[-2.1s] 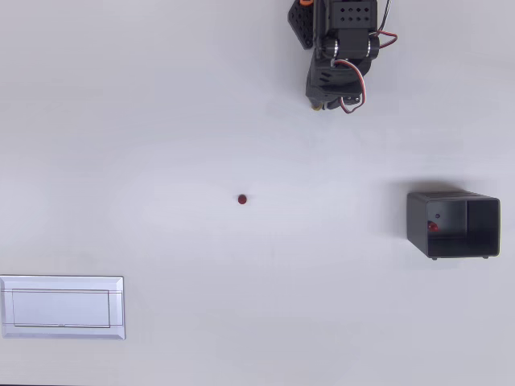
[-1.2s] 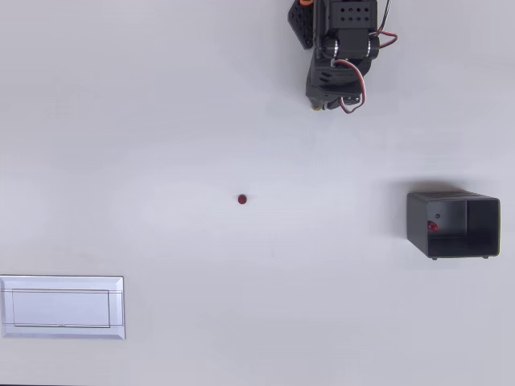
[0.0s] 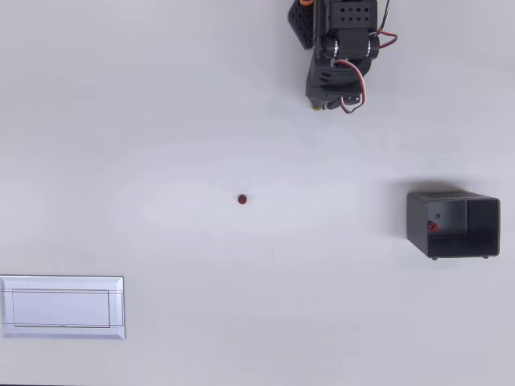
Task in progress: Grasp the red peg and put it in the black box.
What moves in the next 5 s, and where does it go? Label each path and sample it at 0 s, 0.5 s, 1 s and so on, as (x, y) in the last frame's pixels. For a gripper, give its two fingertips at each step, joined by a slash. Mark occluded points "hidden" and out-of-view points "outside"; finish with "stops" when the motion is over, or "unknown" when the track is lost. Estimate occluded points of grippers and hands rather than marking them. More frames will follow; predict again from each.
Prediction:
black robot gripper: (317, 109)/(323, 109) (310, 121)/(316, 121) (294, 135)/(305, 138) (277, 150)/(294, 157) (263, 162)/(285, 172) (256, 170)/(278, 181) (249, 178)/(271, 190) (246, 182)/(273, 195) (239, 189)/(266, 203) (234, 195)/(261, 209) (231, 197)/(256, 210)

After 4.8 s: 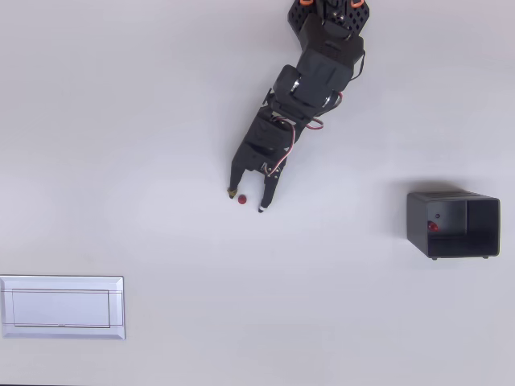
small red peg: (242, 199) (242, 199) (238, 198) (252, 197) (299, 211) (366, 231) (442, 240) (480, 239) (476, 234) (456, 227) hidden
black robot gripper: (232, 197)/(260, 211) (231, 198)/(250, 208) (230, 197)/(243, 204) (245, 197)/(257, 202) (290, 212)/(304, 215) (358, 235)/(373, 234) (432, 244)/(451, 239) (472, 246)/(488, 238) (468, 241)/(483, 232) (460, 242)/(486, 229) (459, 242)/(489, 227)

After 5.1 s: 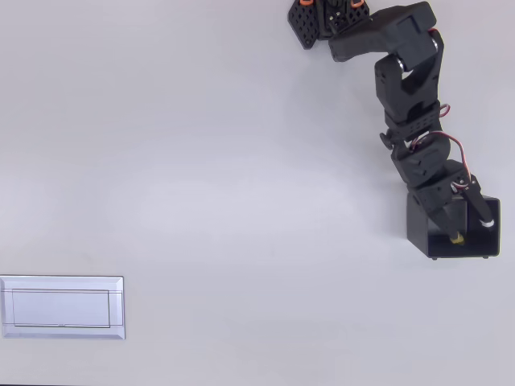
black robot gripper: (459, 242)/(490, 227) (400, 204)/(419, 196) (341, 166)/(348, 165) (318, 112)/(325, 111) stops

